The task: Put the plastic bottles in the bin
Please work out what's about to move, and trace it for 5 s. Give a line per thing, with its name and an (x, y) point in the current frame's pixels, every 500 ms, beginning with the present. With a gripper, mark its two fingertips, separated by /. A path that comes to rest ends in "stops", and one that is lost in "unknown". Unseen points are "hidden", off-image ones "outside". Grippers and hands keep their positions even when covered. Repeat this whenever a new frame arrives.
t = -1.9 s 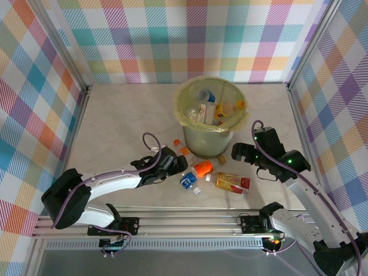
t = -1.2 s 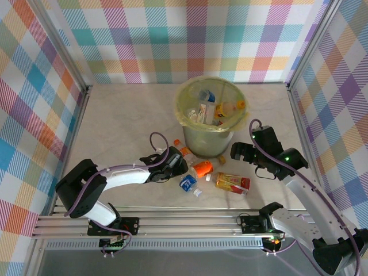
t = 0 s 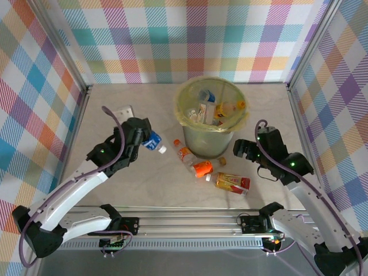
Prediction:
blue-label clear bottle: (149, 139) (169, 86) (208, 69) (213, 80) (217, 90) (220, 97) stops
robot's left gripper: (126, 125)/(142, 120) (142, 70)/(159, 67) (188, 48)/(204, 48) (207, 60)/(221, 65) (214, 70)/(232, 80) (204, 66)/(223, 73) (180, 68)/(202, 70) (140, 111)/(162, 103) (146, 147)/(164, 137) (166, 151)/(179, 143) (172, 154)/(184, 146)

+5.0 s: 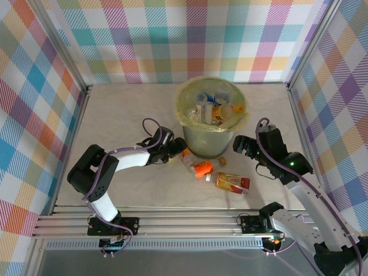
orange-cap clear bottle: (185, 154) (186, 154) (183, 147) (172, 123) (161, 99) (174, 81) (192, 90) (193, 101) (192, 104) stops
robot's left gripper: (172, 154)/(184, 146) (176, 152)/(184, 146) (173, 149)/(179, 144) (143, 134)/(150, 129) (130, 104)/(138, 100) (167, 74)/(175, 75) (188, 80)/(197, 85) (184, 91)/(196, 97) (178, 89)/(195, 96) (170, 74)/(185, 76) (174, 75)/(185, 75)

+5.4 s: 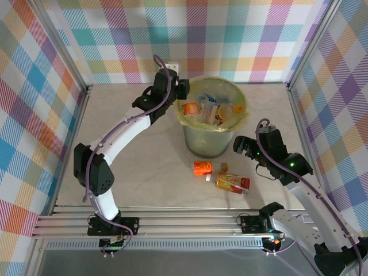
blue-label clear bottle: (222, 99) (223, 101) (223, 101) (223, 101) (223, 101) (223, 101) (221, 94) (221, 90) stops
orange-cap clear bottle: (190, 106) (191, 108) (191, 108) (191, 108) (191, 108) (191, 108) (191, 100) (190, 95) stops
gold-cap orange-label bottle: (208, 167) (208, 167) (208, 167) (208, 167) (208, 167) (207, 163) (207, 155) (208, 150) stops
red-and-gold-label bottle: (229, 183) (229, 183) (229, 183) (229, 183) (230, 183) (231, 180) (231, 174) (232, 170) (232, 169) (230, 173) (228, 175)
bin with yellow liner: (211, 116) (211, 116) (211, 116) (211, 116) (211, 116) (211, 115) (210, 108) (209, 104) stops
robot's left gripper: (176, 82)/(185, 82) (172, 85)/(185, 85) (159, 92)/(178, 92) (174, 138)/(192, 150) (199, 161)/(211, 180) (208, 162)/(218, 181) (206, 156)/(219, 172) (202, 150)/(216, 163) (201, 150)/(215, 164) (200, 150)/(215, 163) (194, 148)/(211, 160)
robot's right gripper: (239, 142)/(260, 148) (239, 142)/(260, 148) (239, 148)/(261, 155) (233, 163)/(254, 169) (231, 165)/(251, 172) (230, 166)/(248, 175) (229, 164)/(246, 173) (228, 156)/(246, 164) (225, 155)/(243, 160) (225, 168)/(240, 173) (223, 174)/(239, 179)

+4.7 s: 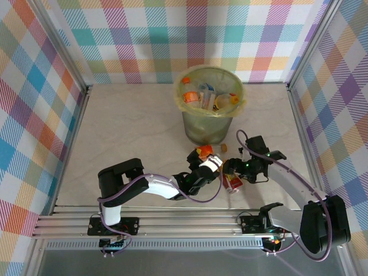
gold-cap orange-label bottle: (209, 151) (209, 151) (208, 151) (209, 153) (213, 156) (219, 158) (224, 160) (227, 160) (225, 161) (222, 163) (219, 164)
red-and-gold-label bottle: (229, 175) (228, 174) (228, 174) (230, 171) (231, 155) (226, 122) (221, 89) (217, 71) (214, 74) (212, 77) (211, 79)
robot's left gripper: (200, 150)/(215, 164) (187, 145)/(206, 155) (157, 148)/(179, 148) (140, 147)/(162, 141) (121, 140)/(141, 131) (86, 138)/(103, 121) (56, 153)/(68, 133) (55, 157)/(68, 142) (70, 152)/(84, 142) (74, 149)/(96, 142) (77, 151)/(101, 146)
robot's right gripper: (224, 171)/(238, 176) (222, 175)/(240, 179) (218, 171)/(237, 173) (223, 167)/(233, 168) (232, 156)/(243, 157) (232, 108)/(243, 109) (217, 69)/(228, 68) (211, 65)/(222, 62) (205, 69)/(216, 63) (201, 75)/(217, 65) (198, 77)/(214, 67)

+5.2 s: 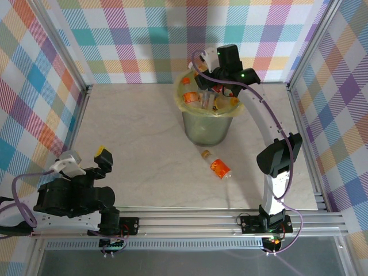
gold-cap orange-label bottle: (217, 165) (218, 165) (218, 165) (218, 165) (218, 165) (218, 165) (216, 166) (209, 161) (202, 139) (199, 105) (199, 86)
robot's left gripper: (78, 152)/(103, 146) (81, 152)/(106, 145) (80, 153)/(105, 144) (82, 153)/(107, 144) (85, 153)/(110, 145) (85, 154)/(110, 145) (85, 155)/(109, 145) (87, 154)/(111, 145) (89, 153)/(114, 143) (88, 148)/(113, 136) (91, 138)/(112, 121)
robot's right gripper: (199, 78)/(213, 69) (206, 84)/(218, 77) (207, 87)/(222, 78) (202, 112)/(221, 103) (205, 160)/(223, 150) (208, 169)/(227, 160) (208, 172)/(225, 164) (208, 173)/(218, 169) (195, 141)/(205, 135) (191, 90)/(202, 83) (195, 91)/(205, 83)

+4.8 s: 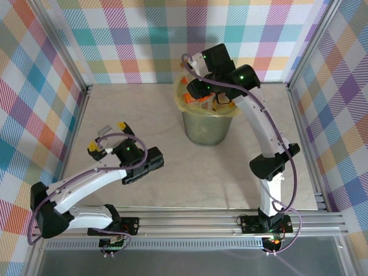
gold-cap orange-label bottle: (197, 84) (201, 88) (204, 90) (204, 91) (204, 91) (204, 90) (203, 88) (204, 87) (206, 90) (208, 94) (211, 97)
robot's left gripper: (93, 141)/(116, 125) (81, 138)/(98, 117) (80, 127)/(95, 106) (79, 128)/(92, 108) (91, 118)/(105, 100) (105, 105)/(123, 92) stops
robot's right gripper: (193, 88)/(203, 81) (196, 93)/(206, 86) (198, 95)/(211, 86) (198, 96)/(212, 85) (196, 96)/(212, 85) (197, 94)/(212, 84) (201, 100)/(218, 89) (205, 96)/(220, 87) (212, 103)/(225, 95) (213, 108)/(230, 98) (206, 92)/(223, 84)

